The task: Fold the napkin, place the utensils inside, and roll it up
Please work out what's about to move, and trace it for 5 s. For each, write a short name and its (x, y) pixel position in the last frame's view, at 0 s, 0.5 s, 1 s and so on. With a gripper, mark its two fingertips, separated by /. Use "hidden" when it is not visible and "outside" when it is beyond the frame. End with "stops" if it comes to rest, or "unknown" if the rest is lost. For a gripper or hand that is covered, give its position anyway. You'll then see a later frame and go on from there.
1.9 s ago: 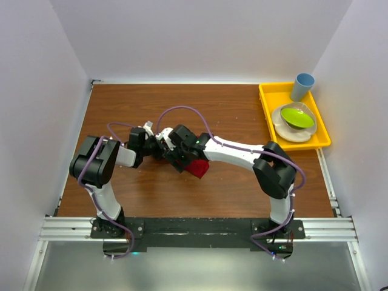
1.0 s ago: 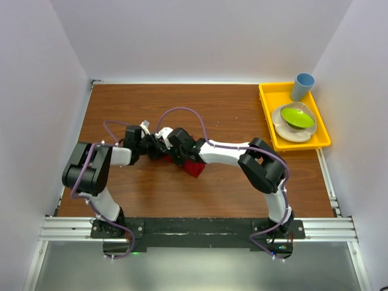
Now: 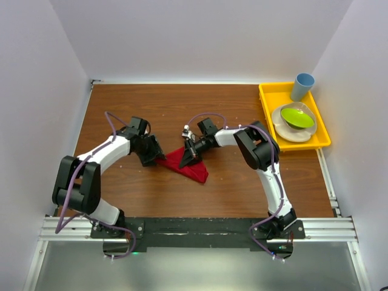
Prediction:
red cloth napkin: (184, 164) (183, 161) (184, 160) (185, 158) (186, 156) (186, 153) (185, 153) (184, 154) (183, 154) (180, 156) (181, 159)
robot's left gripper: (157, 164)/(166, 159) (172, 154)/(172, 154) (174, 155)/(174, 155) (175, 152)/(175, 152) (177, 150)/(177, 150) (177, 149)/(177, 149) (178, 149)/(178, 149) (179, 148)/(179, 148) (178, 148)/(178, 148) (160, 143)/(162, 141) (159, 138)/(162, 136)
robot's right gripper: (180, 168)/(180, 168) (178, 163)/(178, 163) (178, 162)/(178, 162) (181, 155)/(188, 157) (191, 166)/(199, 159) (202, 161)/(202, 161) (199, 158)/(208, 153) (182, 162)/(188, 152) (184, 161)/(189, 152) (180, 160)/(180, 160) (180, 164)/(181, 164)

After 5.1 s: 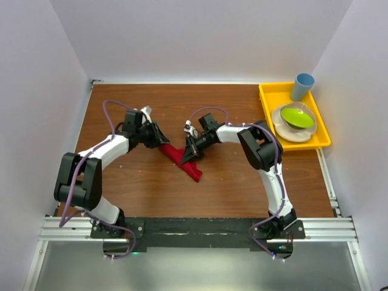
red cloth napkin: (181, 159) (182, 162) (181, 162) (182, 162) (182, 161) (182, 162) (182, 162) (180, 162) (183, 161) (191, 160) (192, 161)
robot's left gripper: (166, 143)/(168, 141) (175, 146)/(176, 146) (175, 147)/(176, 147) (175, 147)/(176, 147) (162, 134)/(168, 131) (142, 148)/(150, 143) (143, 149)/(151, 144) (144, 148)/(152, 143) (152, 146)/(160, 141) (180, 143)/(183, 141) (183, 144)/(184, 142)
robot's right gripper: (181, 165)/(182, 165) (183, 165)/(184, 165) (191, 160)/(198, 159) (199, 173)/(205, 172) (188, 163)/(198, 154) (178, 168)/(184, 158) (181, 164)/(186, 155) (182, 161)/(183, 159) (186, 158)/(187, 158) (188, 160)/(189, 161) (189, 159)/(194, 161)

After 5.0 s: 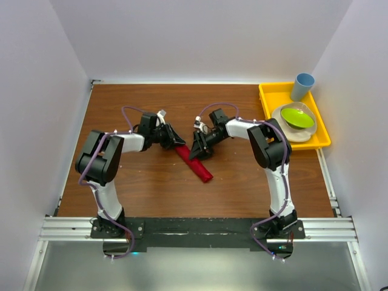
red cloth napkin: (192, 161) (194, 161) (194, 160) (193, 160) (193, 160) (193, 156) (194, 153) (193, 160) stops
robot's left gripper: (183, 144)/(184, 142) (183, 144)/(184, 143) (182, 143)/(184, 142) (161, 131)/(167, 126) (158, 138)/(164, 132) (158, 142)/(164, 136) (161, 141)/(167, 135) (185, 144)/(190, 140) (189, 143)/(192, 141) (187, 144)/(191, 142) (189, 136)/(193, 133)
robot's right gripper: (189, 159)/(194, 161) (197, 160)/(206, 157) (206, 165)/(215, 159) (189, 167)/(196, 155) (191, 163)/(196, 153) (193, 155)/(195, 153) (190, 155)/(192, 155) (191, 159)/(191, 159) (193, 158)/(195, 159) (198, 157)/(206, 157) (197, 161)/(206, 158)

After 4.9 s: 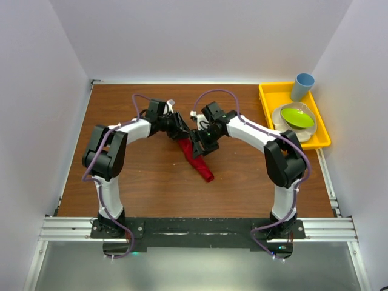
robot's left gripper: (189, 136)/(193, 133) (186, 140)/(190, 137) (186, 135)/(190, 132) (192, 141)/(195, 139) (192, 144)/(195, 142) (184, 128)/(188, 125) (171, 132)/(175, 129) (180, 140)/(183, 138) (178, 136)/(182, 134) (187, 134)/(190, 133) (190, 147)/(192, 146)
robot's right gripper: (194, 158)/(203, 155) (205, 171)/(213, 168) (201, 165)/(210, 161) (194, 159)/(196, 159) (197, 166)/(199, 165) (191, 159)/(195, 158) (193, 160)/(197, 159) (205, 172)/(207, 172) (202, 165)/(208, 164) (197, 156)/(198, 155) (200, 163)/(201, 163)

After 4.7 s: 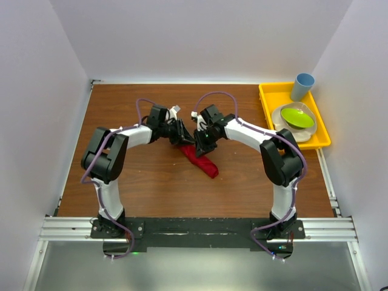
robot's left gripper: (193, 143)/(195, 142) (189, 147)/(191, 146) (184, 136)/(186, 136) (180, 149)/(183, 148) (176, 154)/(184, 149) (177, 152)/(182, 147) (180, 148)/(183, 146) (191, 143)/(194, 141) (180, 139)/(188, 135) (163, 141)/(172, 137) (164, 144)/(172, 139)
robot's right gripper: (196, 156)/(198, 156) (200, 162)/(202, 162) (192, 152)/(202, 149) (195, 155)/(204, 151) (200, 156)/(209, 153) (201, 156)/(210, 153) (197, 157)/(205, 155) (198, 160)/(206, 159) (192, 158)/(208, 156) stops

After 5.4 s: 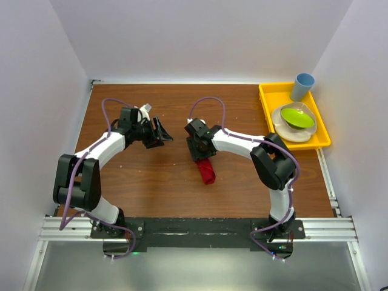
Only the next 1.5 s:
red cloth napkin: (202, 158) (219, 150) (236, 142) (252, 135)
robot's right gripper: (196, 159)/(207, 156) (227, 146)/(236, 146) (247, 136)/(257, 134) (244, 128)/(263, 125)

